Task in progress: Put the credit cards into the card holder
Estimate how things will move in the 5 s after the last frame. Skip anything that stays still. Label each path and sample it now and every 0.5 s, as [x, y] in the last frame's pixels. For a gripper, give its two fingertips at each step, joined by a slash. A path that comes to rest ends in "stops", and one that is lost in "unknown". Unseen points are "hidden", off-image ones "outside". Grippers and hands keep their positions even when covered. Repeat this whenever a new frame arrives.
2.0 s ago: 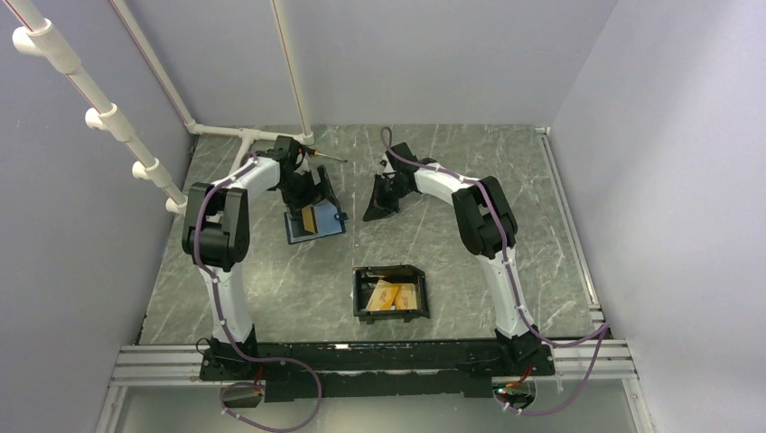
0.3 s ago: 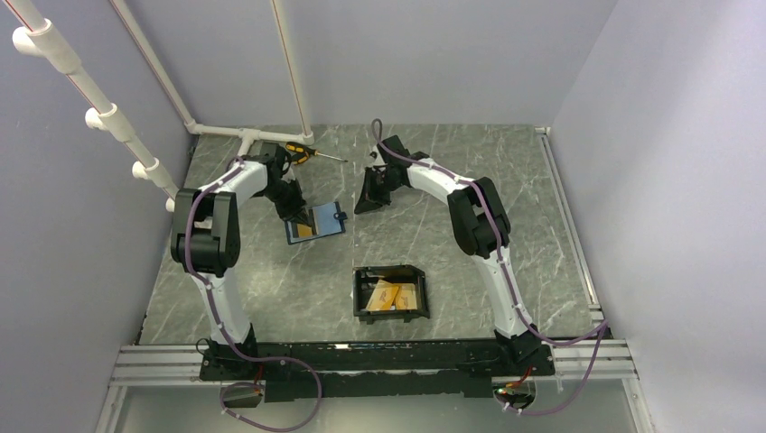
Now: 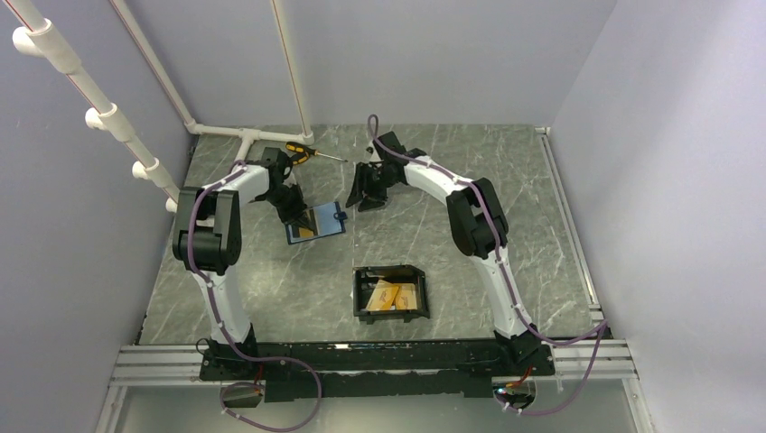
robot's left gripper: [312, 228]/[312, 228] [319, 226]/[319, 226] [319, 226]/[323, 223] [296, 221]/[309, 213] [294, 225]/[309, 216] [299, 226]/[310, 220] [309, 221]/[316, 217] [298, 219]/[317, 207] [299, 224]/[315, 214] [299, 225]/[317, 214] [290, 224]/[305, 211]
robot's right gripper: [347, 207]/[357, 211] [332, 215]/[346, 217] [333, 214]/[346, 217] [333, 215]/[346, 217] [334, 215]/[345, 217] [331, 215]/[347, 218] [336, 220]/[347, 222] [336, 221]/[346, 223] [338, 222]/[345, 223] [338, 211]/[352, 213] [319, 206]/[319, 206]

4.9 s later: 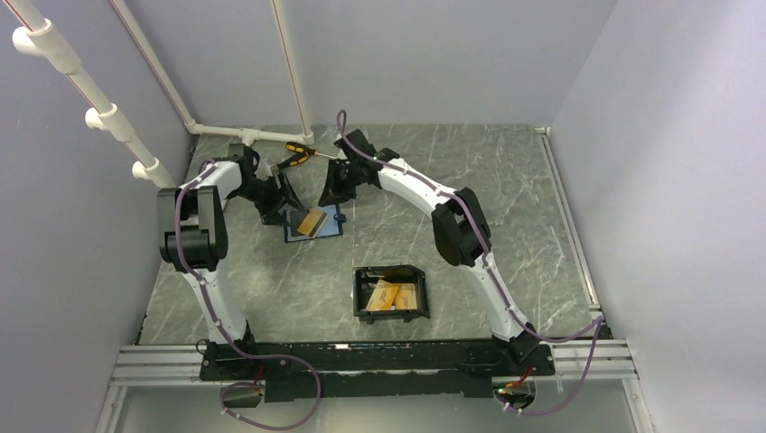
robot's left gripper: [290, 224]/[306, 211] [292, 225]/[305, 214] [299, 228]/[311, 217] [305, 222]/[310, 216] [309, 219]/[310, 217] [311, 221]/[311, 221] [311, 222]/[311, 222] [311, 224]/[311, 224] stops
robot's right gripper: [320, 205]/[321, 205] [326, 224]/[326, 224] [325, 224]/[326, 224] [326, 224]/[326, 224] [328, 223]/[328, 223] [330, 222]/[331, 222] [332, 221]/[333, 221] [333, 221]/[334, 221] [327, 212]/[327, 212] [330, 221]/[330, 221] [330, 221]/[330, 221]

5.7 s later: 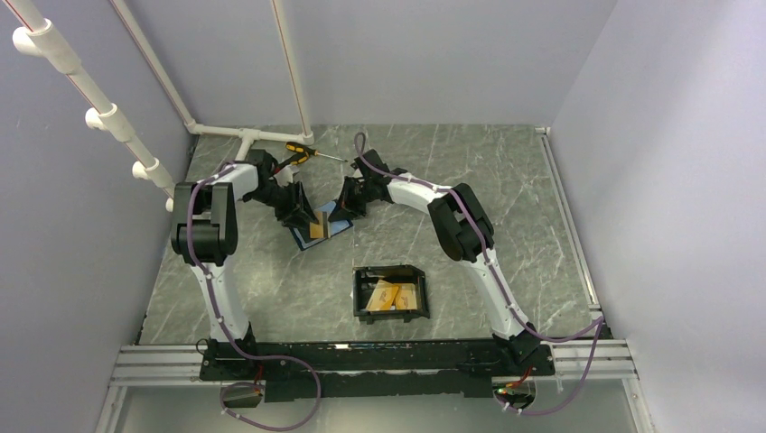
robot's left gripper: [311, 228]/[318, 223] [318, 226]/[321, 223] [318, 224]/[318, 224] [311, 225]/[311, 225] [312, 224]/[312, 224] [316, 224]/[316, 224] [318, 223]/[318, 223] [318, 223]/[318, 223] [323, 220]/[326, 216] [313, 223]/[324, 212] [322, 219]/[335, 210]
robot's right gripper: [330, 221]/[330, 221] [331, 221]/[331, 221] [331, 221]/[331, 221] [332, 221]/[332, 221] [332, 221]/[332, 221] [332, 221]/[332, 221] [338, 219]/[342, 221] [347, 207]/[354, 209] [346, 218]/[346, 219] stops

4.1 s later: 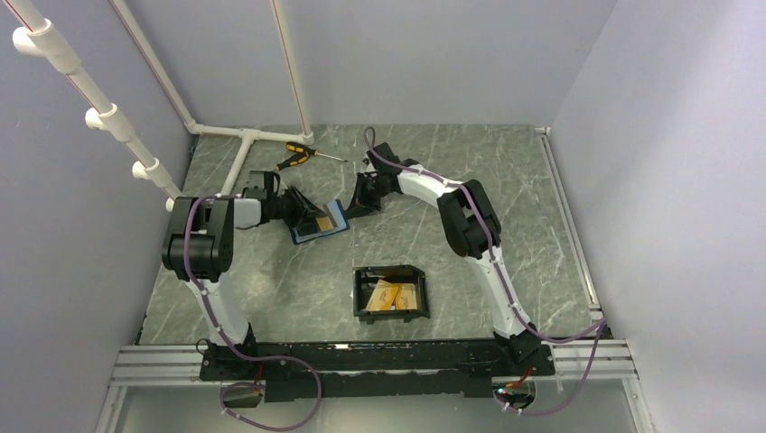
blue card holder: [320, 221] [320, 221] [320, 220] [321, 219] [322, 219] [324, 219] [330, 217] [334, 214] [333, 215] [334, 215] [341, 214]
gold credit card with black stripe: [326, 218] [328, 217] [330, 217] [331, 216] [331, 216] [334, 215] [340, 213] [343, 212] [343, 215] [345, 215] [350, 214]
robot's left gripper: [322, 221]/[326, 214] [313, 223]/[325, 212] [322, 219]/[336, 210] [321, 217]/[338, 207] [282, 224]/[303, 206] [294, 222]/[310, 203] [301, 219]/[314, 199] [314, 205]/[324, 184] [339, 205]/[350, 184] [294, 209]/[319, 198] [316, 214]/[338, 202]
robot's right gripper: [346, 218]/[346, 218] [346, 219]/[346, 219] [348, 219]/[349, 219] [349, 218]/[349, 218] [355, 220]/[364, 223] [358, 208]/[373, 212] [362, 215]/[362, 215] [363, 216]/[363, 216] [366, 221]/[366, 221] stops

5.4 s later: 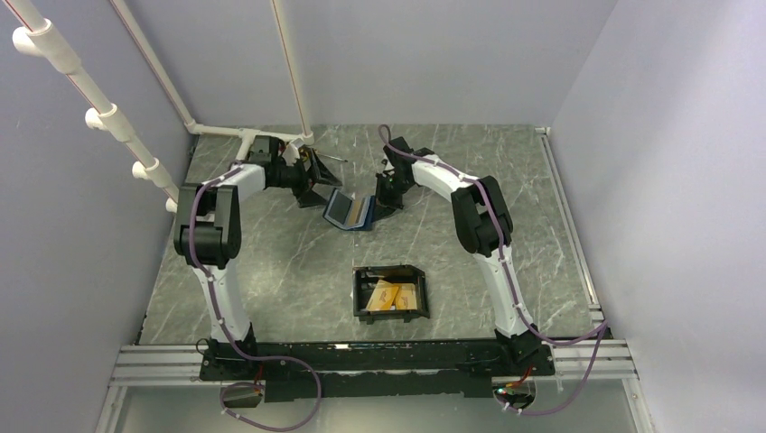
robot's left gripper: [329, 202]/[342, 184] [356, 206]/[364, 186] [354, 216]/[362, 202] [354, 220]/[355, 219] [354, 224]/[354, 224] [355, 225]/[355, 225] [358, 227]/[358, 227] [357, 227]/[357, 227] [348, 223]/[348, 223] stops

